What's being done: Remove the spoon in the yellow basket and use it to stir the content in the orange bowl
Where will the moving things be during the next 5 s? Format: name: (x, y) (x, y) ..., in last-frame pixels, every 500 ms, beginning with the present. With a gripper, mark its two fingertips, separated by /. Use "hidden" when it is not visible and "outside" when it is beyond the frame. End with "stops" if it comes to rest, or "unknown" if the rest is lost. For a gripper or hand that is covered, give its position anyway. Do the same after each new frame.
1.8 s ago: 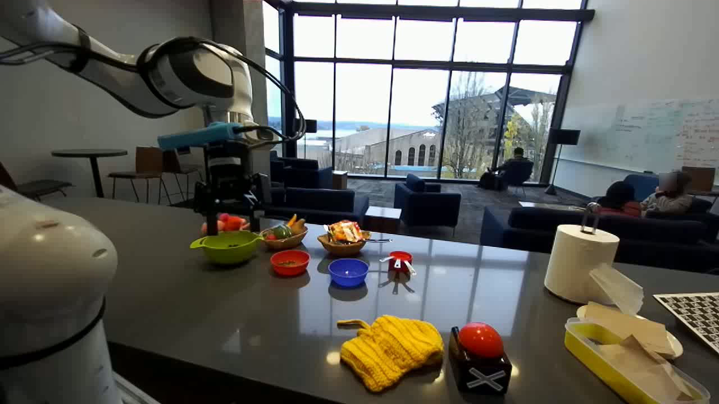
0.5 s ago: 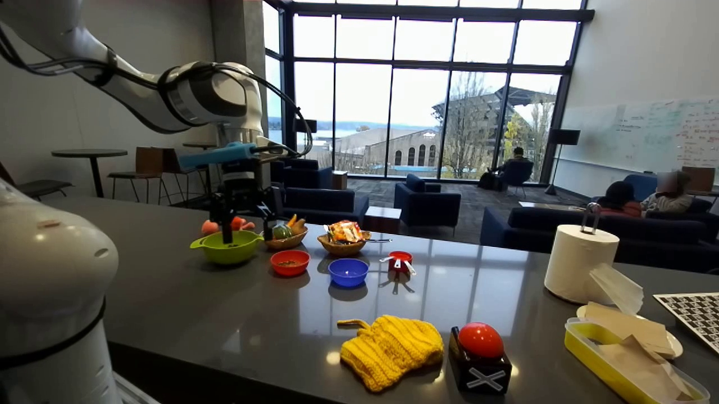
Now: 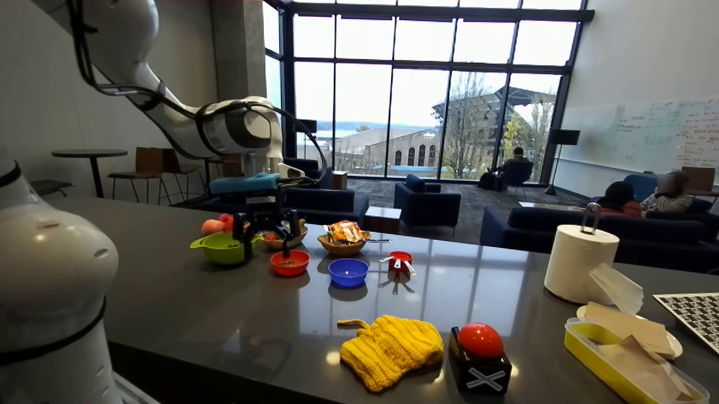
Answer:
black two-finger gripper: (247, 259)/(286, 256) (278, 259)/(313, 255) (305, 250)/(337, 248) (329, 244)/(360, 242) (345, 240)/(375, 239) (352, 235)/(381, 236) (352, 236)/(380, 237) (344, 240)/(370, 242) (327, 243)/(351, 246) (322, 244)/(342, 246) (325, 245)/(342, 244)

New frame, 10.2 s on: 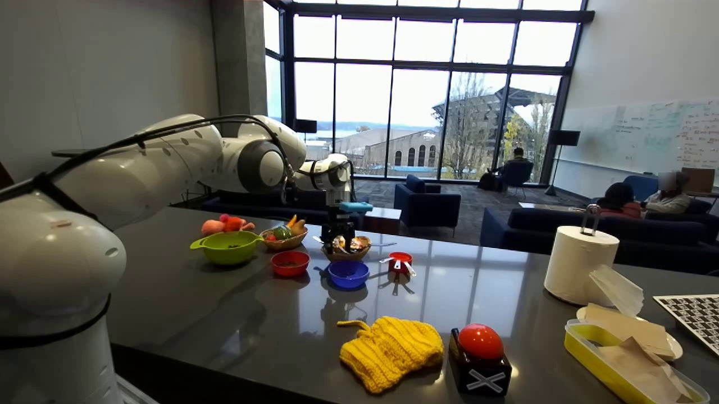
black two-finger gripper: (329, 254)/(348, 250) (324, 248)/(342, 244) (313, 242)/(330, 239) (303, 242)/(318, 237) (300, 244)/(313, 238) (302, 241)/(314, 236) (306, 243)/(318, 238) (310, 247)/(321, 241) (315, 249)/(324, 244) (320, 247)/(324, 243) (323, 244)/(325, 242)

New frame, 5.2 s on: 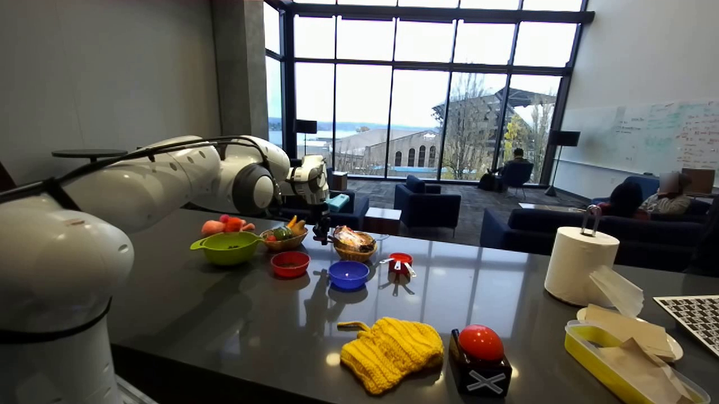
metal spoon: (335, 241) (335, 241) (329, 239) (320, 236) (310, 233) (300, 230) (285, 226) (280, 227) (282, 235) (284, 251) (288, 251)
black two-finger gripper: (324, 244)/(326, 241) (324, 242)/(327, 240) (318, 240)/(321, 239) (310, 234)/(314, 233) (303, 229)/(306, 228) (294, 223)/(297, 222) (276, 220)/(279, 219) (269, 222)/(273, 221) (271, 230)/(275, 229) (273, 244)/(276, 243) (276, 244)/(280, 243)

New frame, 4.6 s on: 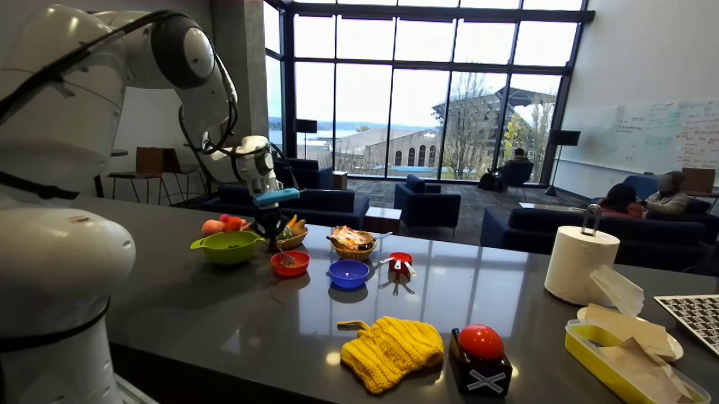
metal spoon: (284, 255) (288, 249) (291, 249) (294, 249) (295, 249) (293, 248) (294, 246) (296, 244) (293, 244) (293, 246) (292, 252)
black two-finger gripper: (273, 247)/(276, 246) (277, 244)/(281, 243) (280, 244)/(284, 242) (283, 244)/(287, 242) (284, 243)/(288, 242) (282, 241)/(285, 240) (284, 236)/(287, 235) (287, 233)/(291, 232) (286, 232)/(290, 231) (288, 233)/(291, 232) (289, 238)/(292, 238)

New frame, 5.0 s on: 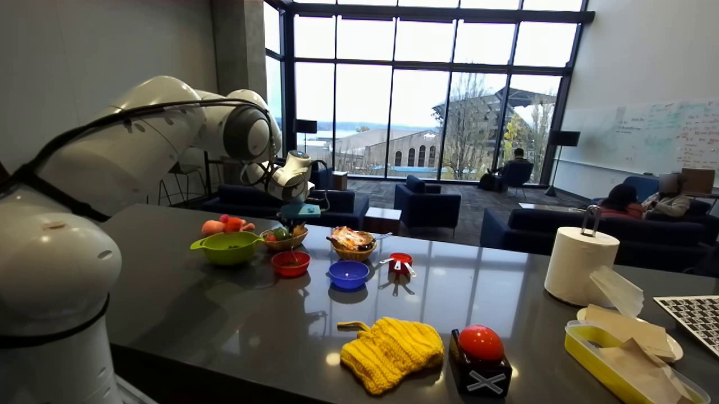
black two-finger gripper: (289, 238)/(292, 238) (290, 239)/(293, 239) (283, 239)/(286, 239) (278, 240)/(281, 240) (283, 241)/(287, 241) (285, 241)/(289, 241) (286, 241)/(289, 241) (284, 240)/(287, 240) (283, 240)/(286, 239) (280, 239)/(284, 238) (274, 238)/(277, 237)

